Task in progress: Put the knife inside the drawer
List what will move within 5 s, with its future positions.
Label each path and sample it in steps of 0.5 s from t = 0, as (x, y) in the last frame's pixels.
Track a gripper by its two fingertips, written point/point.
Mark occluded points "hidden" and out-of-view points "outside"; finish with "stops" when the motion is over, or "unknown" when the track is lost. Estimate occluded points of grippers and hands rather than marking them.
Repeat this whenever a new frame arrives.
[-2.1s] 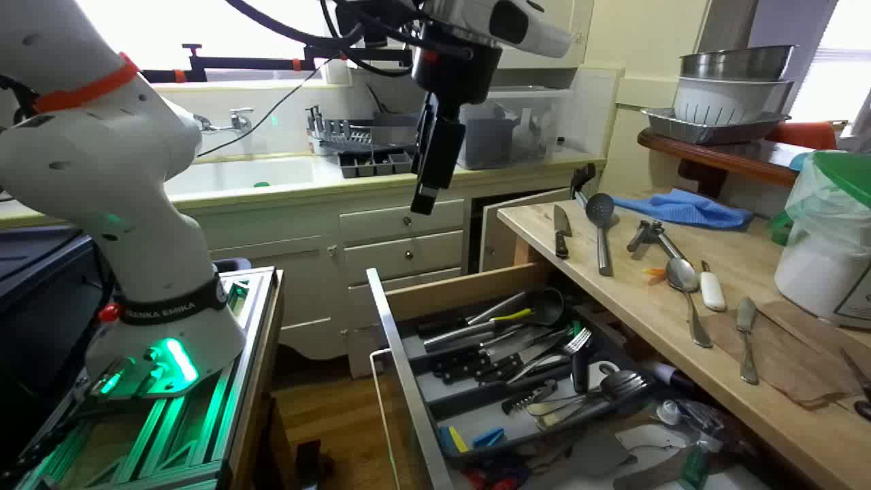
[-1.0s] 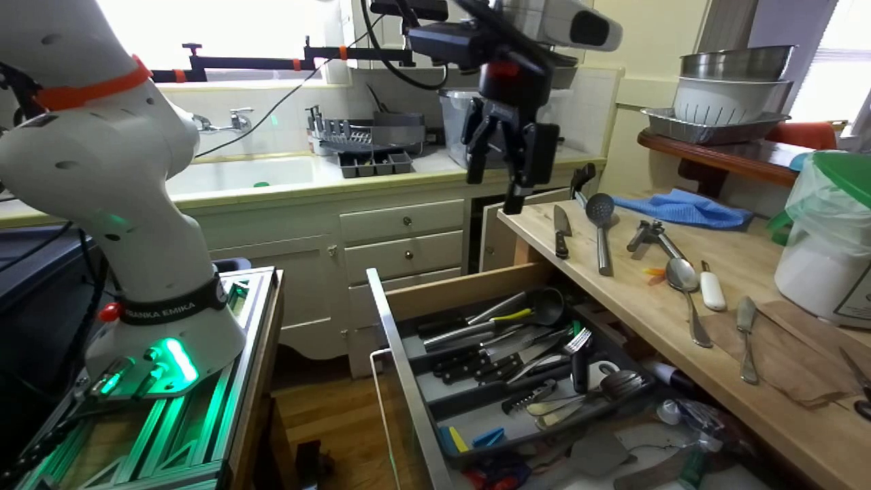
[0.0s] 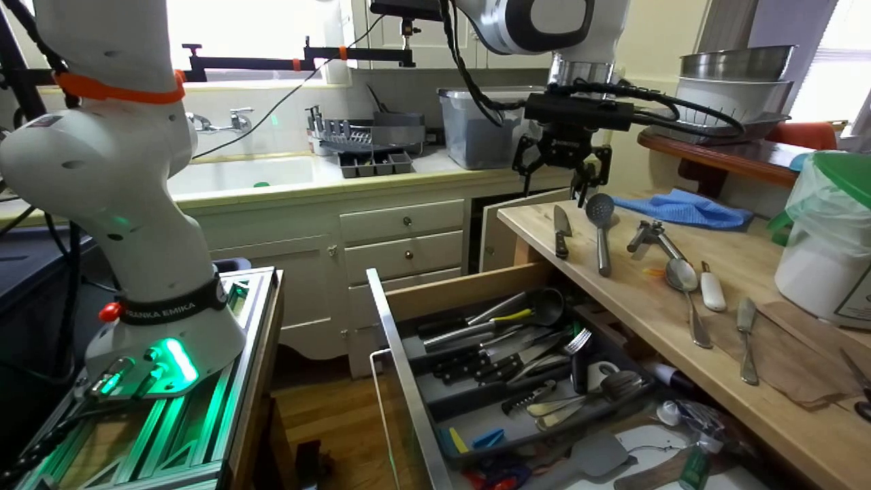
gripper: (579, 206)/(528, 198) (581, 206)/(530, 197) (589, 217)/(540, 212) (595, 221)/(549, 219) (588, 222)/(544, 220) (589, 231)/(546, 230) (584, 234)/(543, 234) (584, 234)/(545, 235) (580, 240)/(550, 242) (569, 244)/(559, 244) (566, 240)/(557, 241)

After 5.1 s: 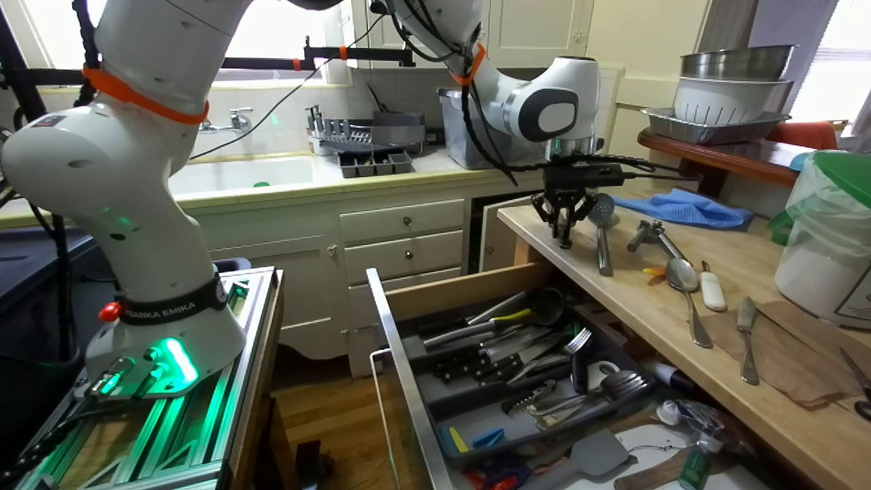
black-handled kitchen knife: (562, 226) (557, 202) (561, 198) (565, 193) (567, 186) (564, 182) (552, 178) (536, 177) (527, 177) (525, 177) (516, 180)
gripper: (566, 237)/(556, 237) (562, 206)/(551, 206) (564, 200)/(553, 200) (566, 190)/(555, 190) (569, 178)/(557, 179) (565, 172)/(553, 173) (549, 166)/(537, 168) (523, 159)/(512, 161) (510, 159)/(500, 161) (509, 161)/(500, 163) (502, 163)/(493, 165)

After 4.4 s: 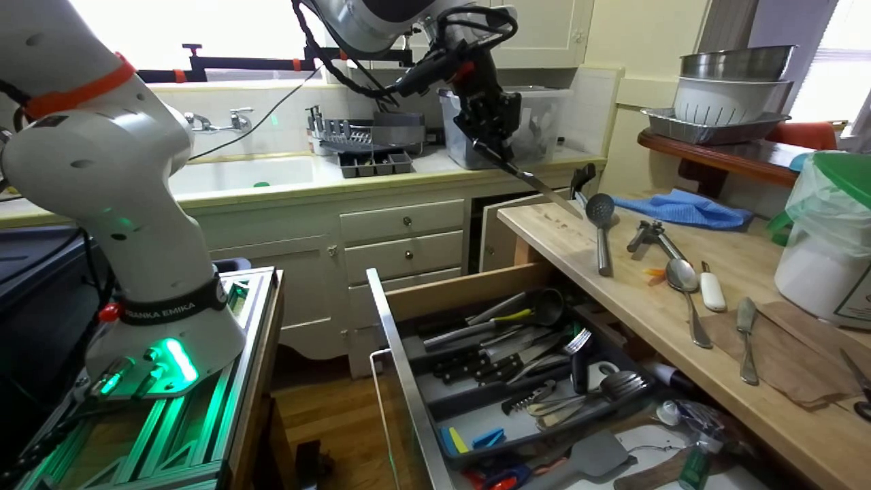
black-handled kitchen knife: (527, 177) (518, 179) (508, 183) (495, 194) (495, 201) (494, 211) (479, 217) (466, 223) (474, 243) (483, 264) (490, 274)
gripper: (510, 160)/(500, 162) (505, 164)/(496, 165) (486, 162)/(478, 164) (468, 175)/(461, 176) (470, 177)/(463, 179) (471, 193)/(464, 193) (466, 205)/(460, 204) (468, 220)/(462, 218) (476, 241)/(469, 238) (486, 261)/(478, 258) (494, 270)/(485, 268)

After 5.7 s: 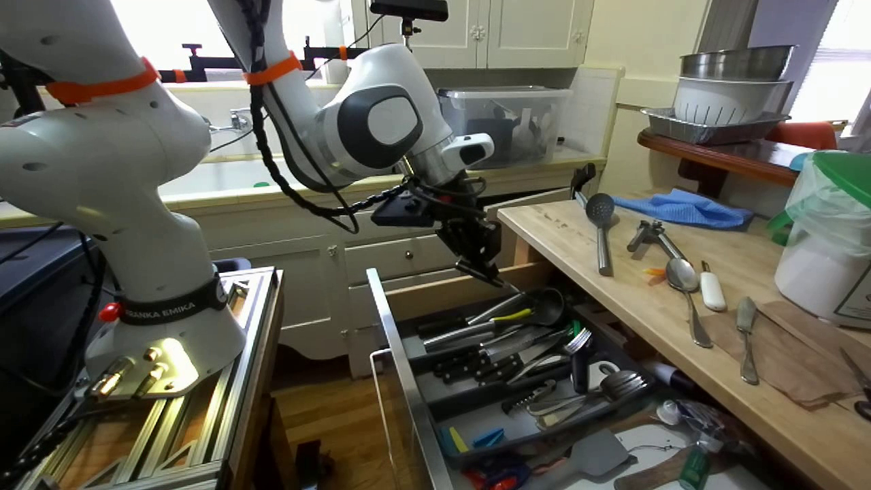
black-handled kitchen knife: (497, 282) (497, 282) (497, 281) (502, 281) (508, 281) (510, 279) (512, 278) (516, 280) (522, 284) (526, 287) (530, 288)
gripper: (493, 276)/(484, 274) (492, 276)/(483, 274) (492, 276)/(483, 274) (493, 275)/(484, 273) (499, 271)/(489, 270) (499, 267)/(489, 267) (501, 268)/(491, 268) (507, 270)/(497, 270) (515, 274)/(504, 274) (519, 280)/(508, 280) (523, 278)/(512, 279)

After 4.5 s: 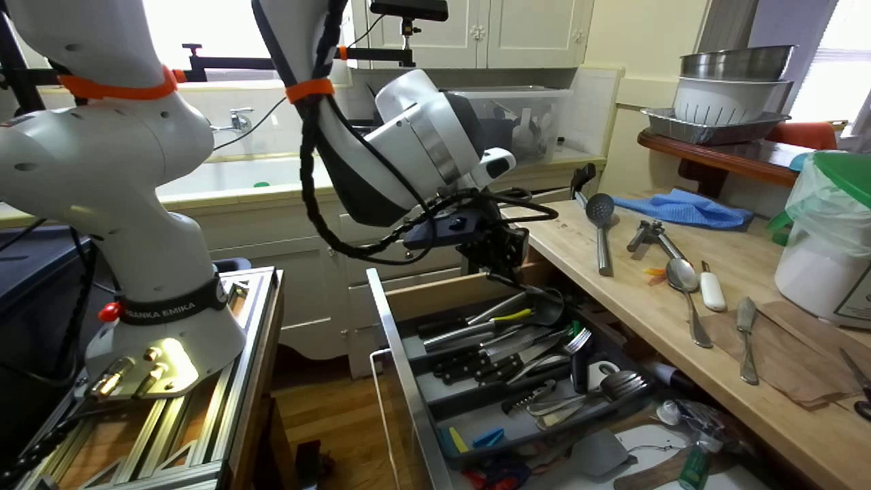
black-handled kitchen knife: (527, 287) (531, 288) (530, 300) (530, 312) (531, 317) (529, 320) (525, 328) (520, 339) (512, 347) (504, 353) (498, 356)
gripper: (519, 280)/(508, 281) (523, 278)/(513, 278) (523, 286)/(513, 287) (524, 311)/(514, 311) (525, 312)/(515, 312) (524, 313)/(514, 313) (518, 321)/(508, 320) (508, 339)/(499, 337) (495, 351)/(486, 349) (487, 356)/(479, 353) (474, 365)/(466, 360)

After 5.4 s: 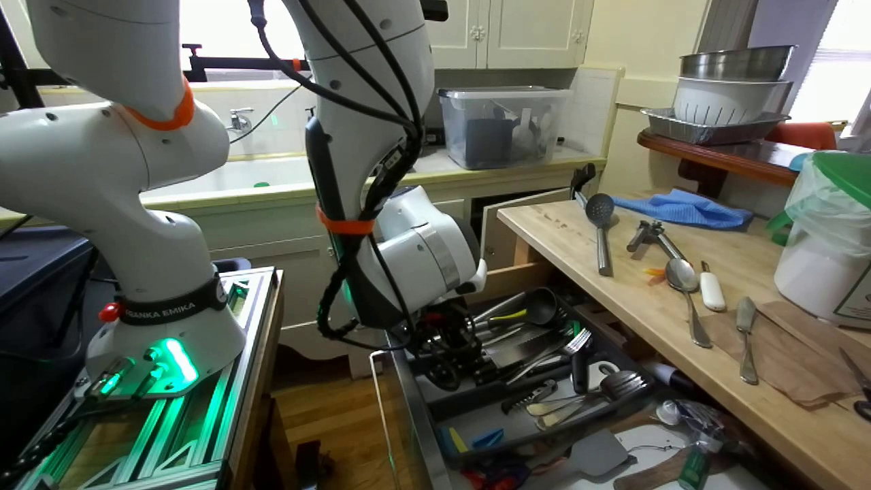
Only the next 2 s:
gripper: (472, 369)/(465, 363) (460, 369)/(454, 362) (453, 378)/(441, 366) (472, 341)/(444, 323) (475, 274)/(444, 255)

